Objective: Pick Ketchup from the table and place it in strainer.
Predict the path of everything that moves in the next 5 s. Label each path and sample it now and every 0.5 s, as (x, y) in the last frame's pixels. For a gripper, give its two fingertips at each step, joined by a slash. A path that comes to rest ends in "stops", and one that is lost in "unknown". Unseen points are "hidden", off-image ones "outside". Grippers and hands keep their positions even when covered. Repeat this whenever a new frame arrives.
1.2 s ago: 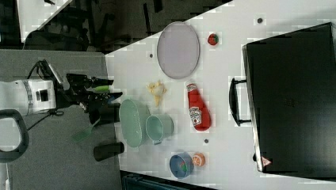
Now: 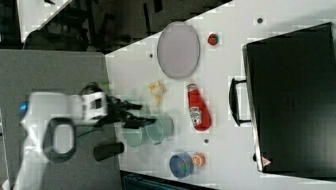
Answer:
red ketchup bottle: (198, 108) (198, 108) (198, 108) (199, 108) (199, 107) (186, 107) (156, 111) (129, 116) (116, 119) (119, 122) (125, 125)
black robot gripper: (156, 121)/(142, 107) (173, 110)/(163, 104) (188, 103)/(180, 103) (198, 107)/(190, 107) (208, 111)/(200, 111) (196, 112)/(188, 112) (166, 118)/(159, 117) (139, 123)/(133, 122) (125, 126)/(121, 125) (127, 129)/(122, 127) (132, 132)/(127, 130)

